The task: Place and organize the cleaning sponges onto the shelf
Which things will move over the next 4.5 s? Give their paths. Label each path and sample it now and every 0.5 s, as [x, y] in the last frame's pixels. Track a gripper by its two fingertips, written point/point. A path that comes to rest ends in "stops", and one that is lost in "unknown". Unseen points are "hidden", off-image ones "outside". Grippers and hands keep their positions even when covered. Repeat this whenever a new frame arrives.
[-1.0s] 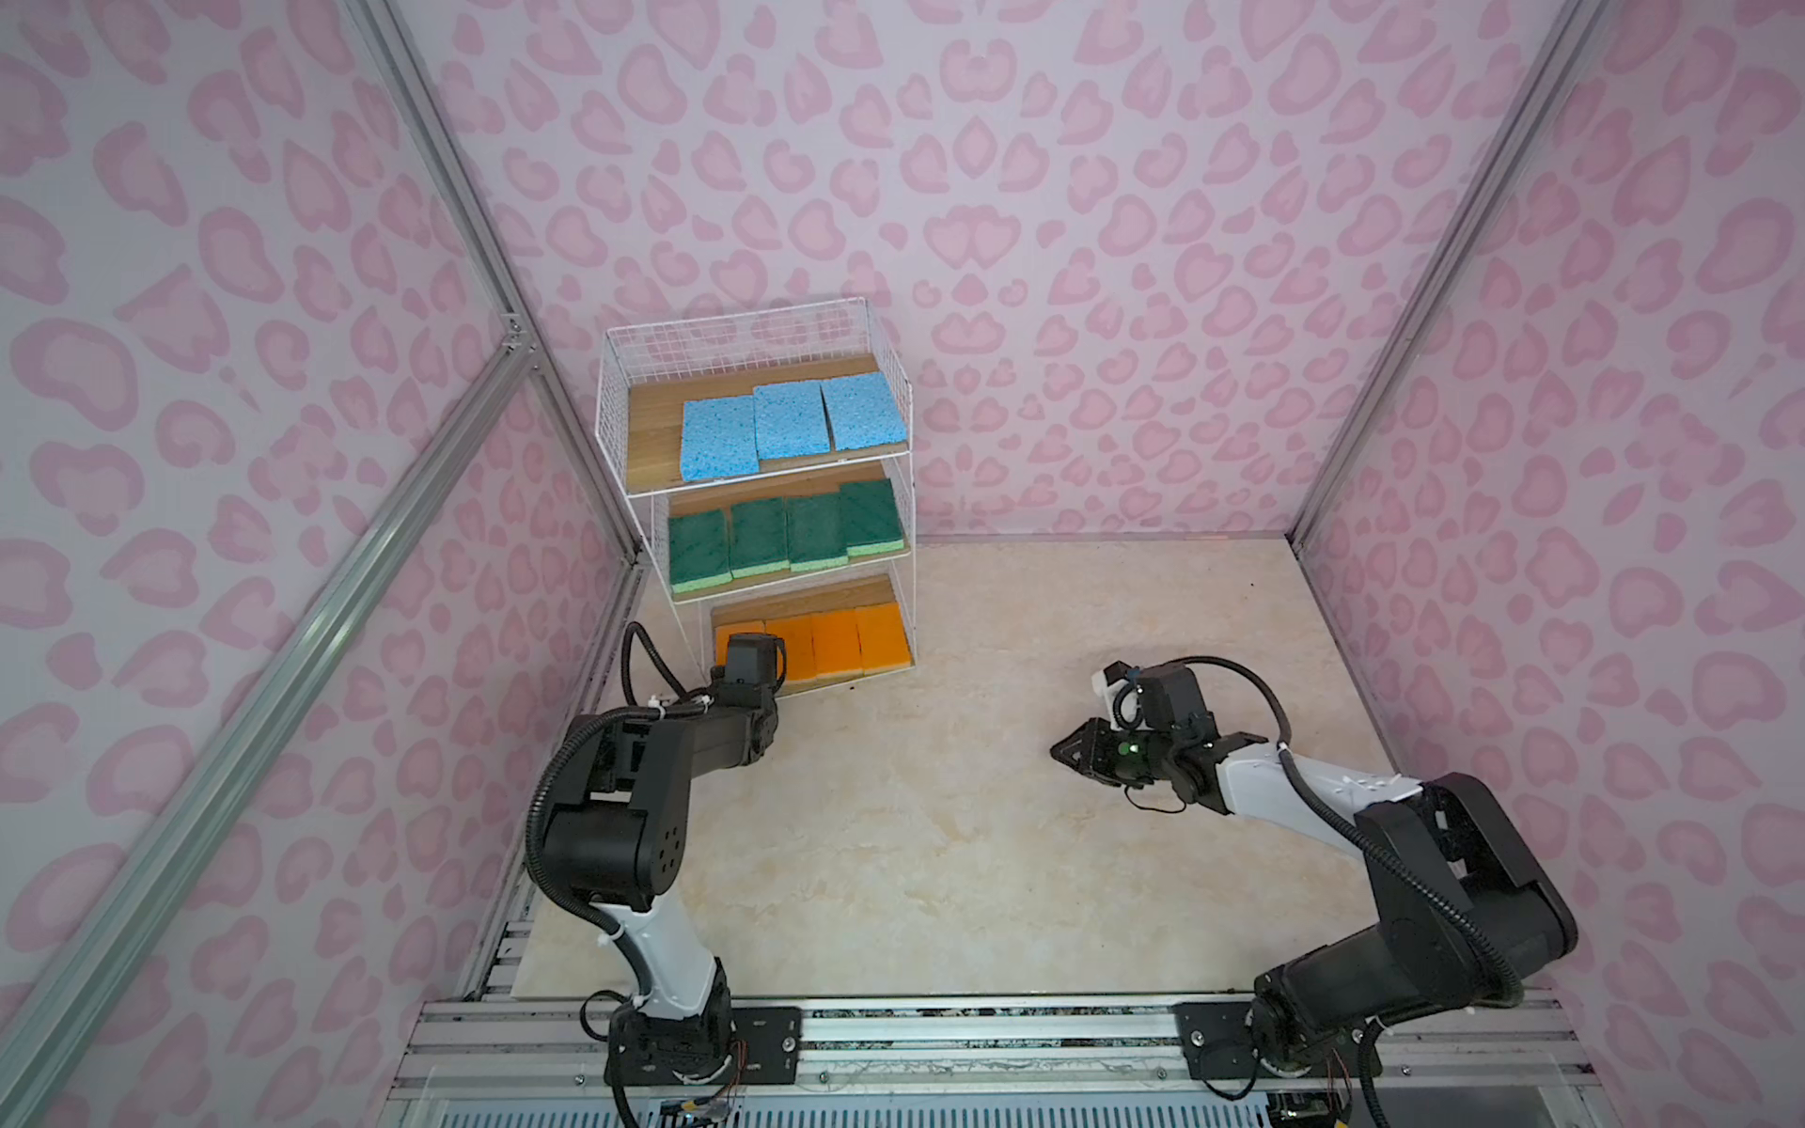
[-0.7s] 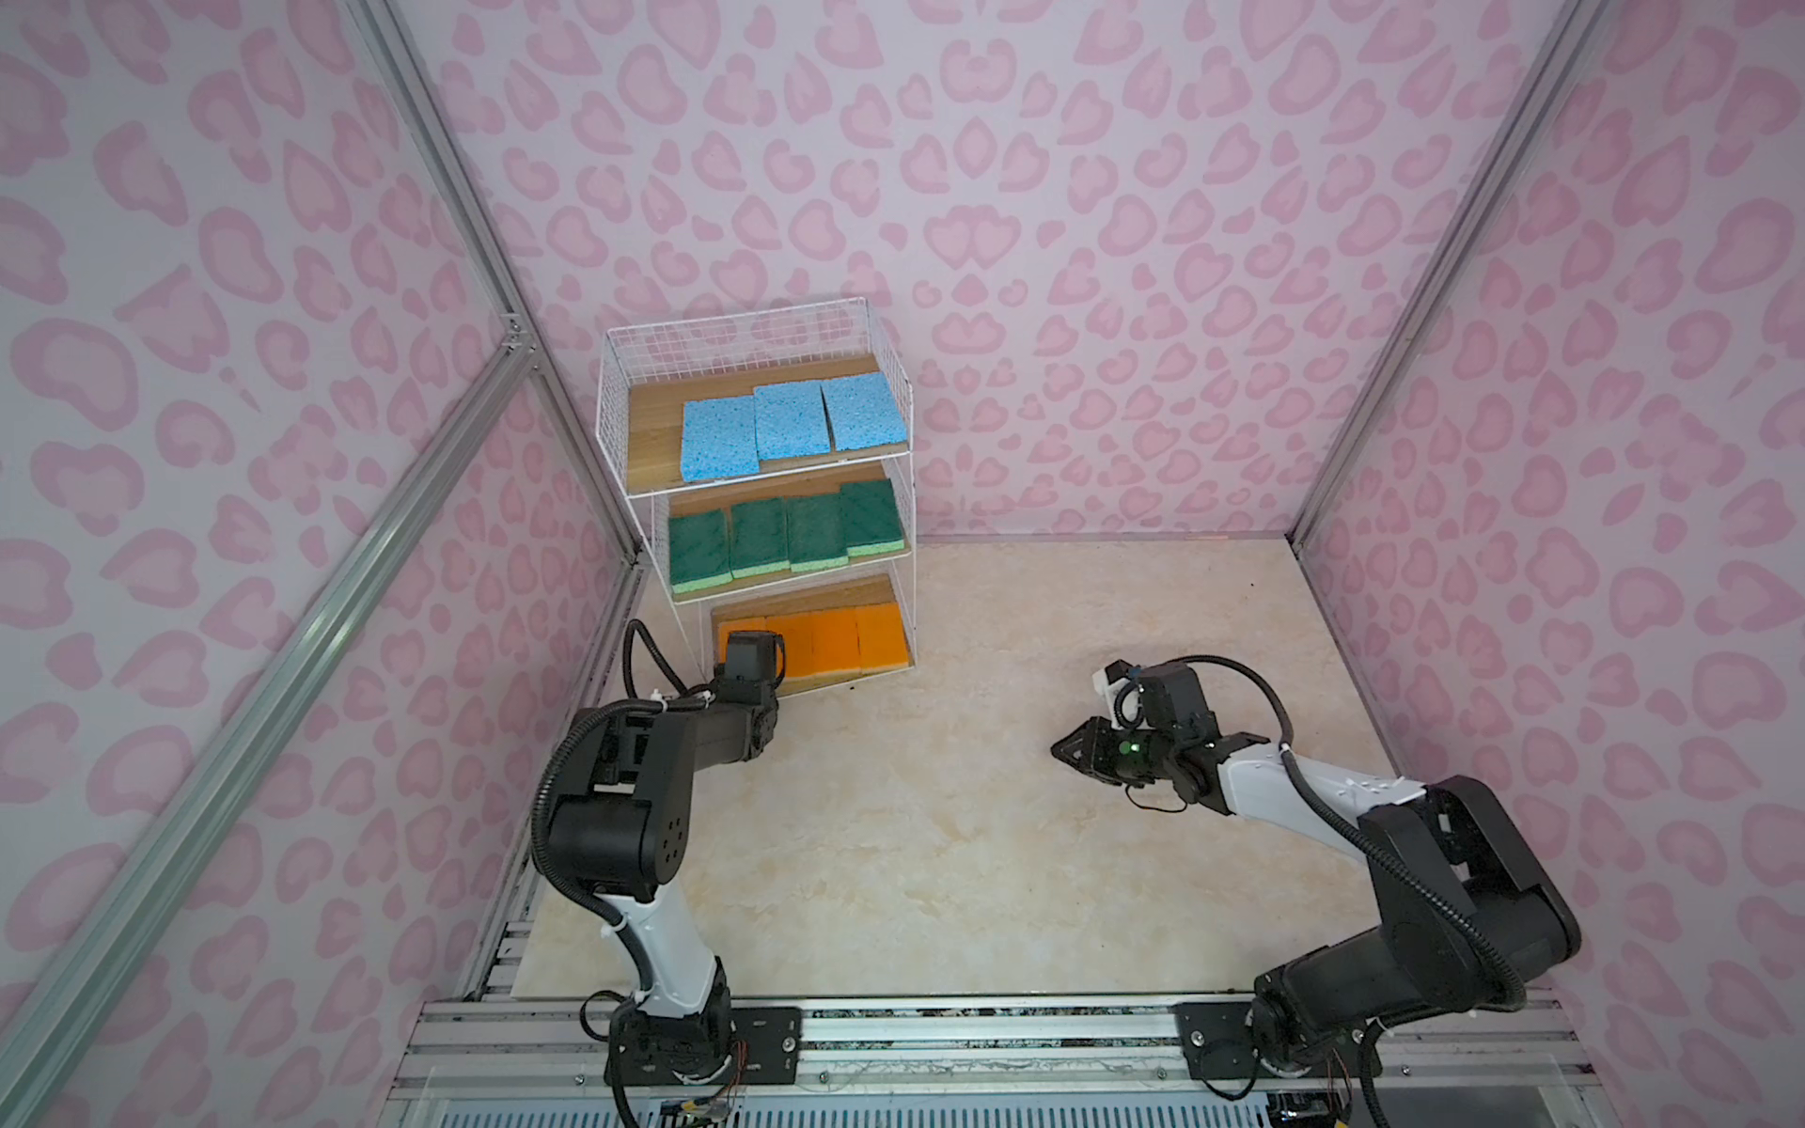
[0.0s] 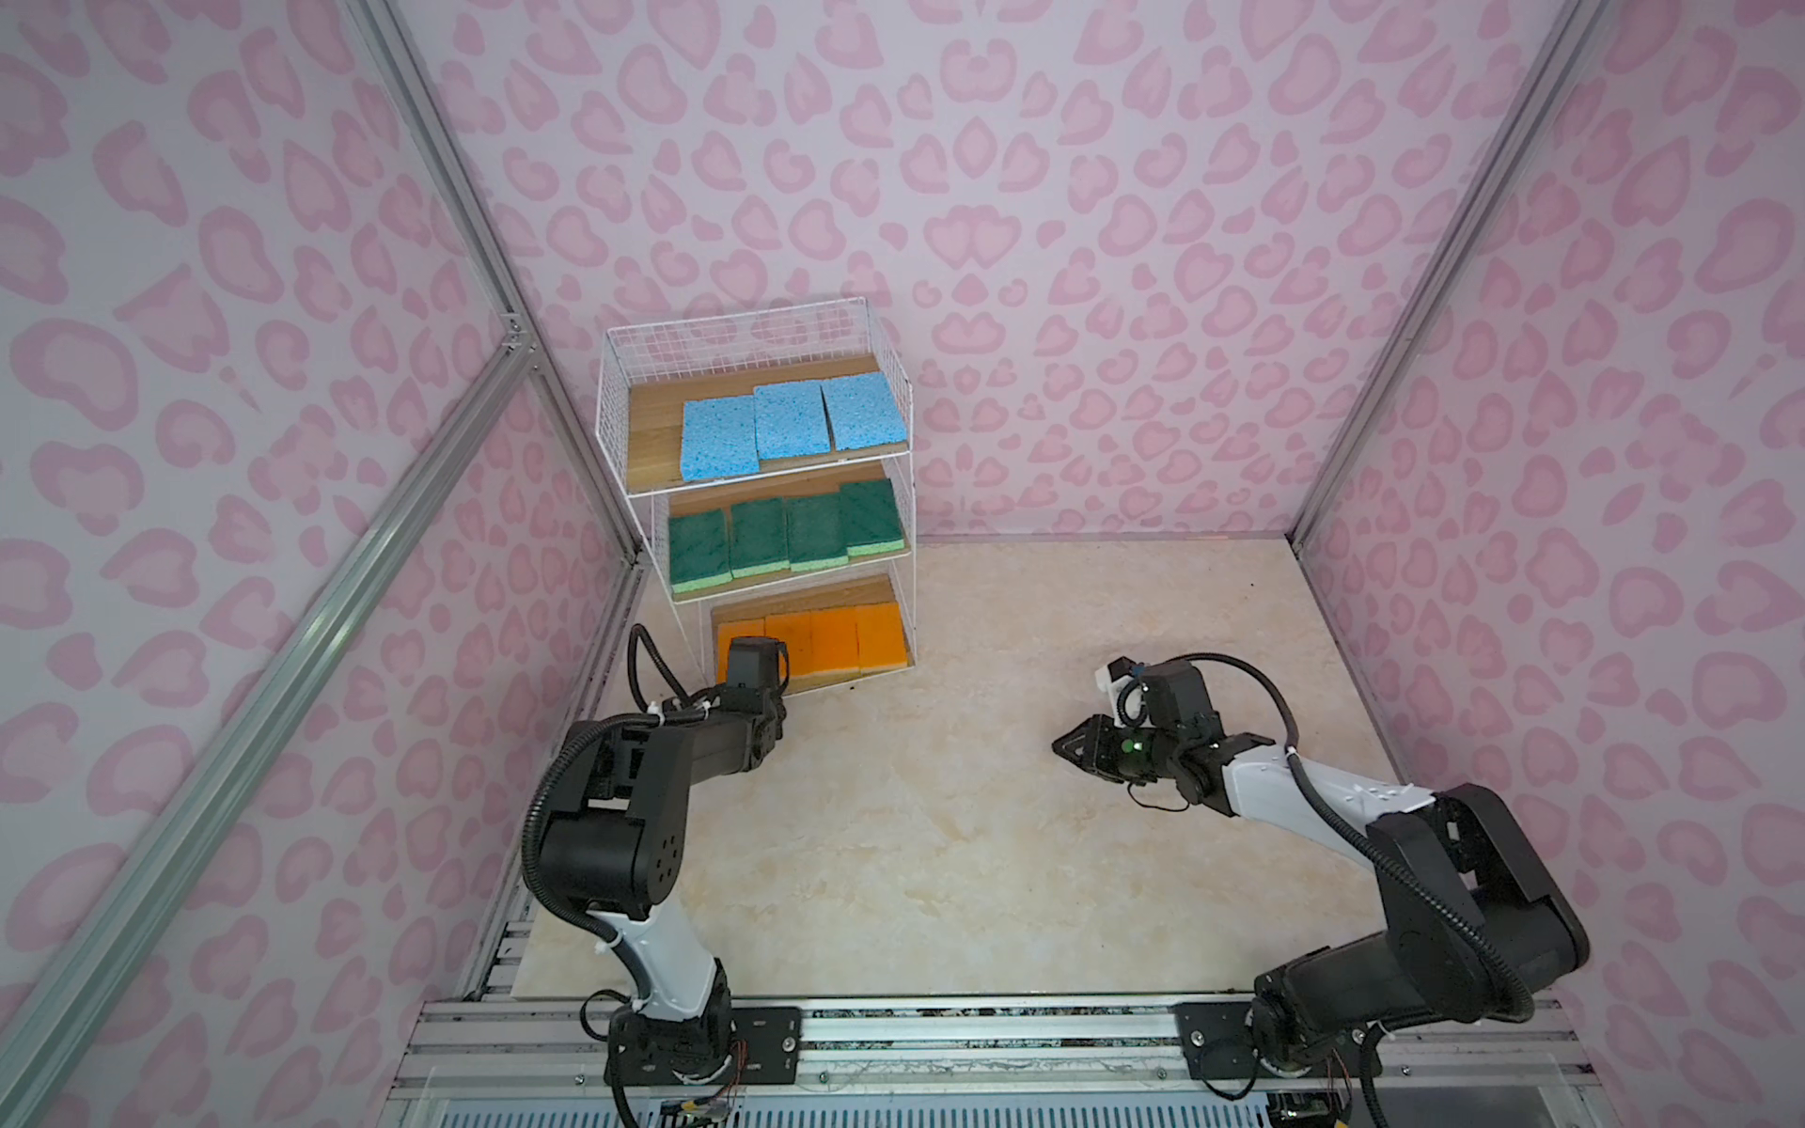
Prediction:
robot's left gripper: [759, 700]/[758, 675] [777, 710]/[777, 646] [774, 722]/[792, 658] [701, 699]/[764, 658] [647, 718]/[722, 687] [652, 722]/[722, 697] [677, 705]/[746, 690] stops
robot's right gripper: [1055, 746]/[1064, 750] [1056, 741]/[1070, 746] [1069, 726]/[1090, 731] [1114, 715]/[1154, 721] [1217, 717]/[1291, 747] [1212, 717]/[1291, 734] [1210, 665]/[1286, 680] [1201, 679]/[1273, 690] stops

